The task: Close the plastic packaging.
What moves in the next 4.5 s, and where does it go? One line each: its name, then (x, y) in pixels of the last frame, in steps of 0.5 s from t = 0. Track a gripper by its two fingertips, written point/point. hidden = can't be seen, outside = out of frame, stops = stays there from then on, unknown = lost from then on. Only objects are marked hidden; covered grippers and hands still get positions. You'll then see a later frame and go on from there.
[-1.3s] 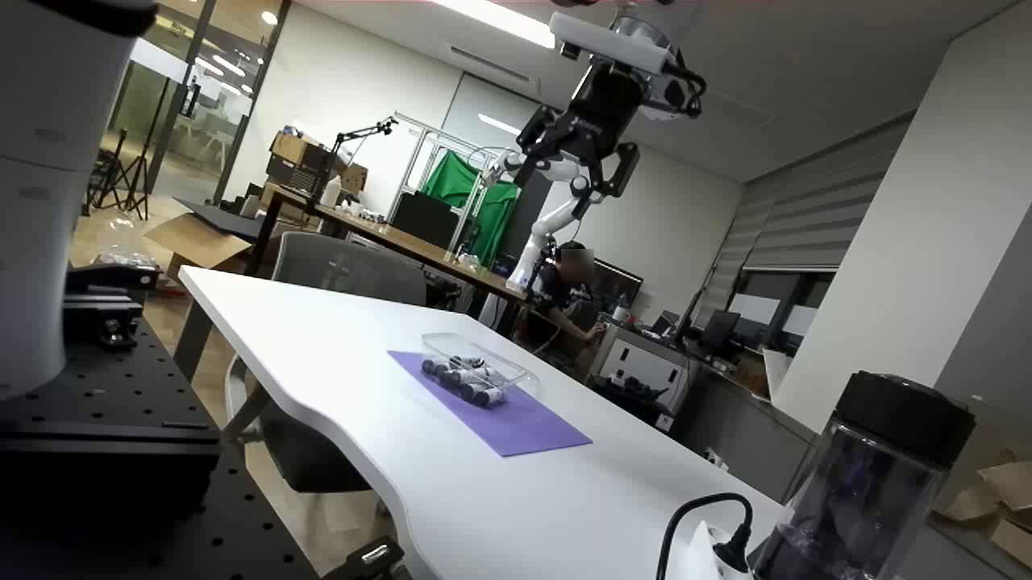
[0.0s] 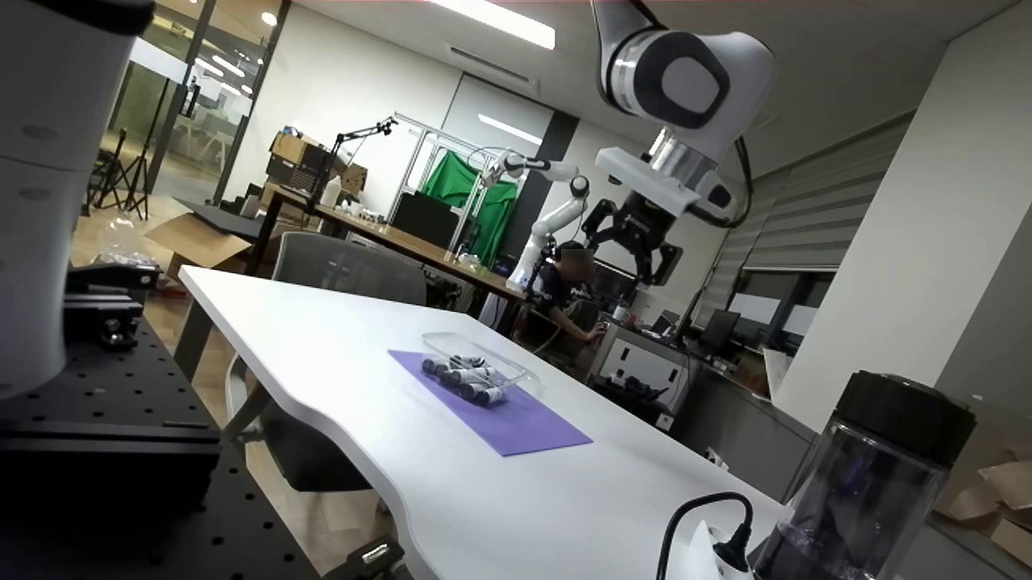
black robot gripper: (584, 263)/(634, 290) (573, 303)/(610, 348) (562, 321)/(595, 376) (552, 341)/(574, 392) (540, 355)/(544, 397) (536, 352)/(529, 379) (539, 337)/(524, 344) (543, 308)/(528, 293) (540, 290)/(528, 263) (548, 265)/(556, 221)

